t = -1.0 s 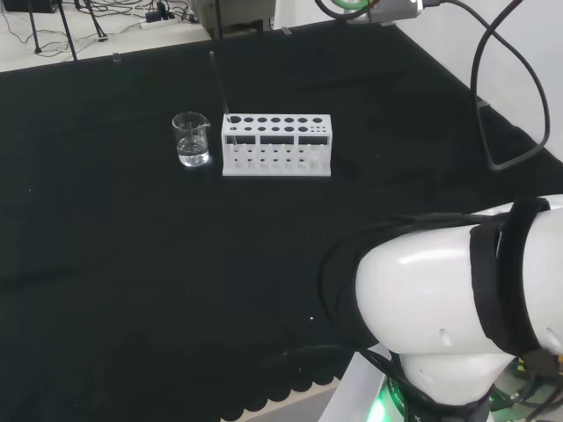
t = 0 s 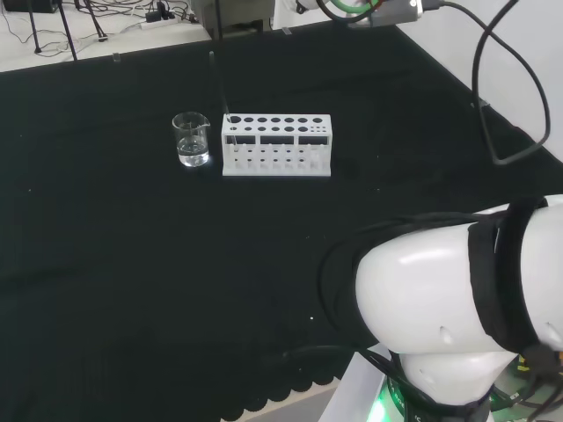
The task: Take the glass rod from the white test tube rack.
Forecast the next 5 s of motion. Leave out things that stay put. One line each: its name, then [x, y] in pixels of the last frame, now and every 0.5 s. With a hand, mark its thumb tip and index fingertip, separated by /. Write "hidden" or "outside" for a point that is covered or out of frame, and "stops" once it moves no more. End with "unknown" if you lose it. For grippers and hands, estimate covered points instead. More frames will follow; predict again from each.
white robot hand: outside outside outside outside outside [197, 35]/[190, 16] [196, 53]/[190, 17] [201, 62]/[195, 21] [207, 67]/[201, 24] [212, 71]/[206, 32] [210, 75]/[206, 43]

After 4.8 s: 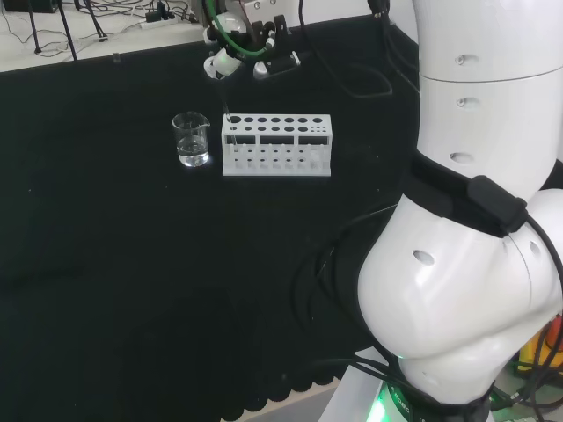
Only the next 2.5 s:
glass rod: [225, 107] [225, 107] [227, 107] [229, 106] [228, 90] [227, 70]
white robot hand: [213, 75]/[208, 40] [205, 76]/[203, 48] [210, 75]/[208, 55] [218, 74]/[214, 58] [219, 61]/[214, 46] [218, 46]/[212, 31]

